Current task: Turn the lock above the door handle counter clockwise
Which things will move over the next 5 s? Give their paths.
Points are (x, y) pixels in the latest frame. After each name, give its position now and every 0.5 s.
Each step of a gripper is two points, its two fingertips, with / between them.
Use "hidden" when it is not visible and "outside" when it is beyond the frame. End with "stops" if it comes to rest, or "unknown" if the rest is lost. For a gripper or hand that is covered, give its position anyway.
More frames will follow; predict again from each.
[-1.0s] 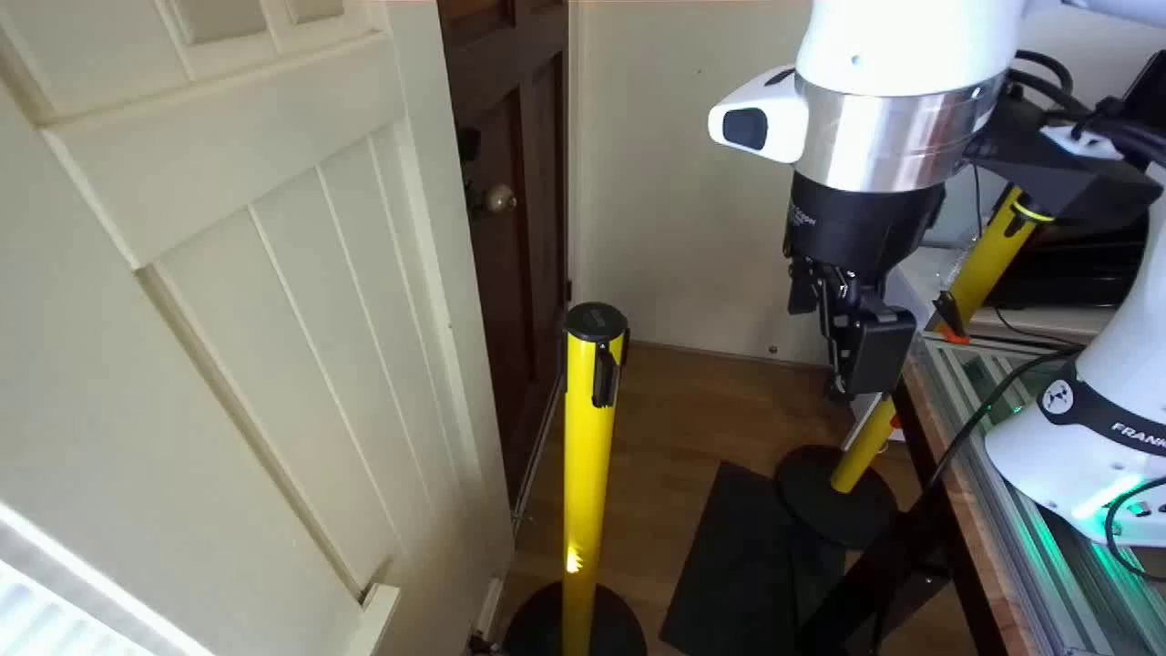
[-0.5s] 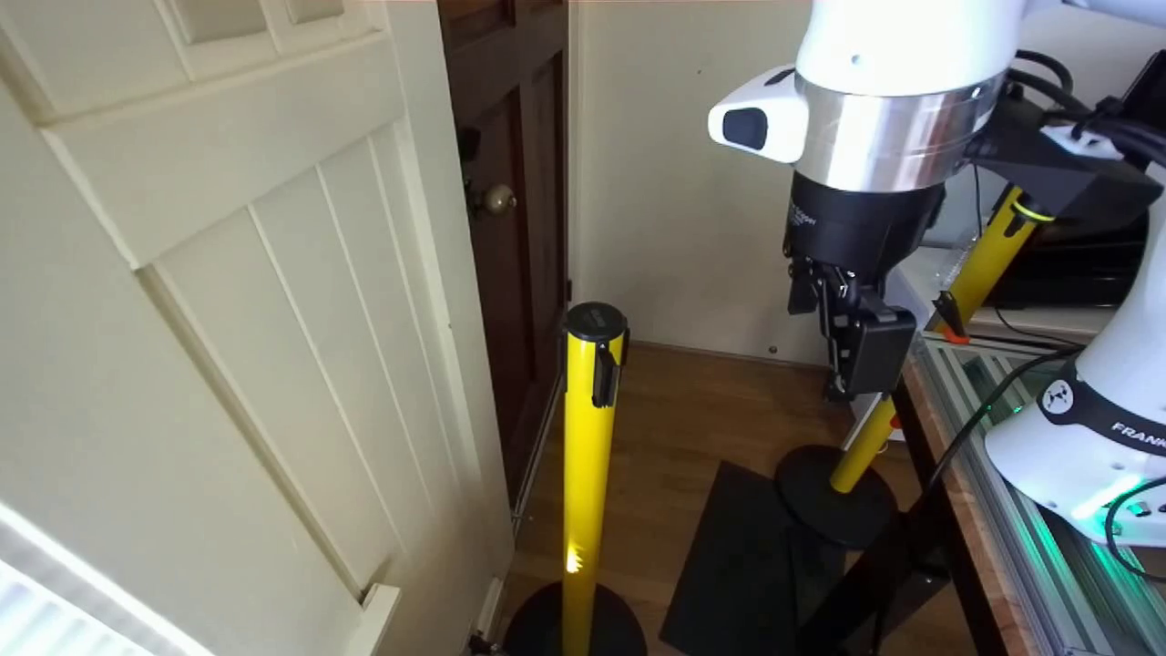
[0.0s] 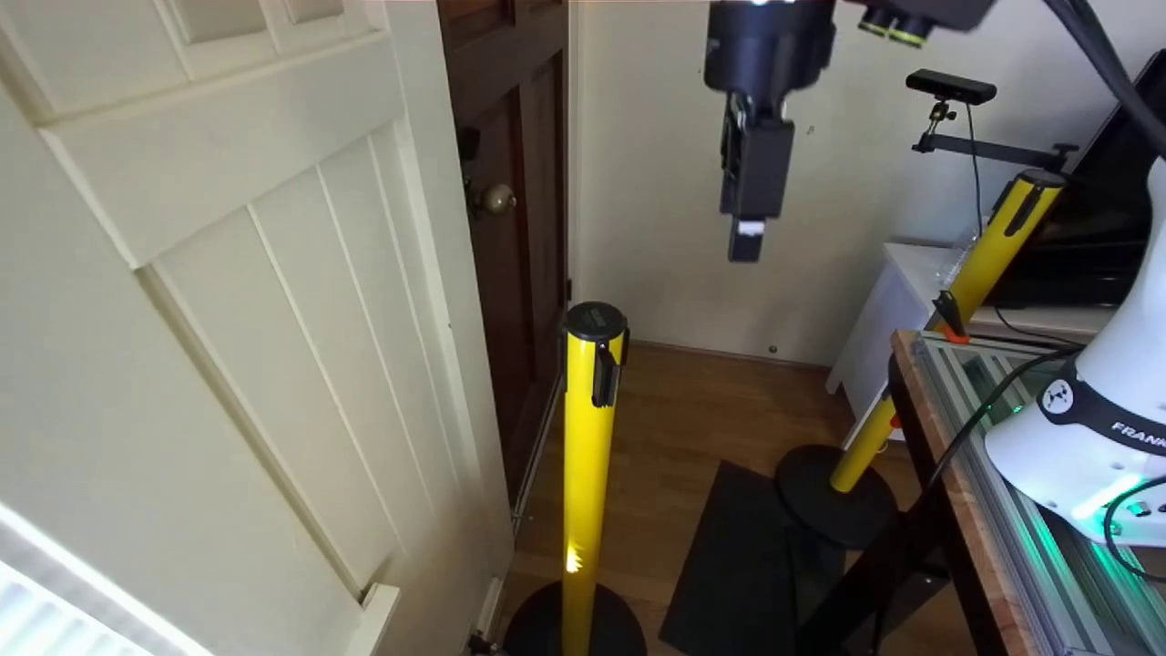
gripper: (733, 216)/(743, 264) (654, 120)/(658, 108) (633, 129)/(629, 104) (613, 128)/(605, 107) (571, 144)/(547, 118) (546, 151)/(518, 127) (518, 143)/(493, 118) (488, 146)/(464, 123) (474, 137)/(461, 125) stops

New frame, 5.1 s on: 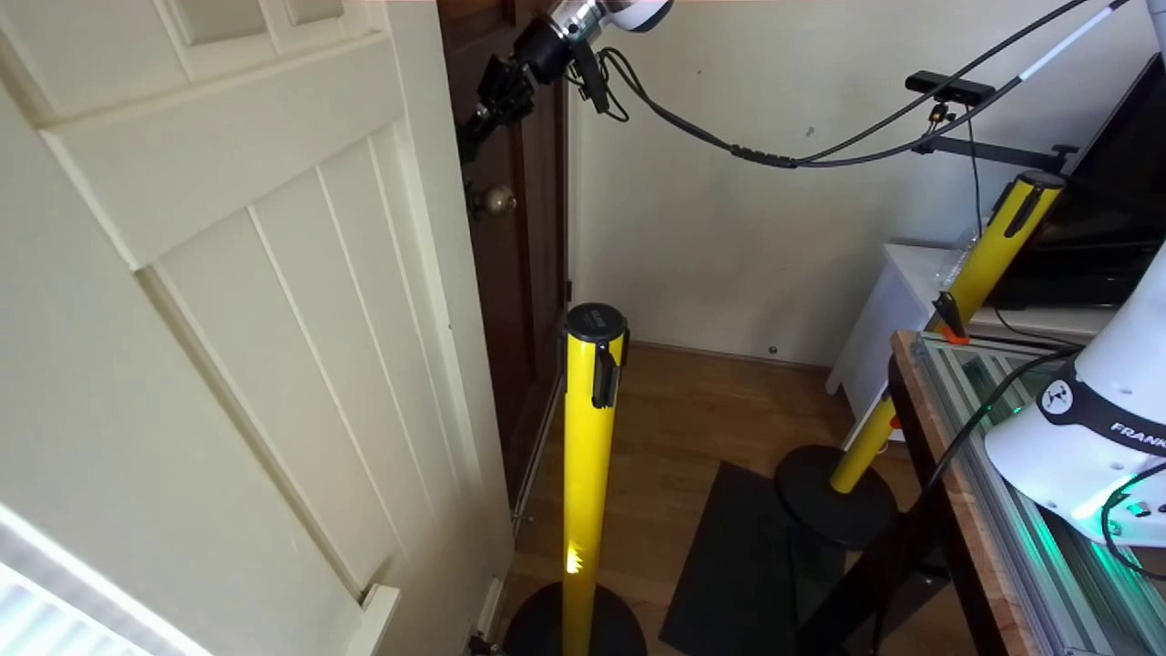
gripper: (478, 138)/(471, 132) (485, 148)/(481, 144) (482, 146)/(476, 141) (477, 140)/(473, 137) (475, 138)/(473, 136) (471, 134)/(469, 135) (469, 135)/(468, 139) (468, 137)/(467, 142) (467, 139)/(467, 144) (466, 142)/(467, 147) (468, 143)/(473, 158)

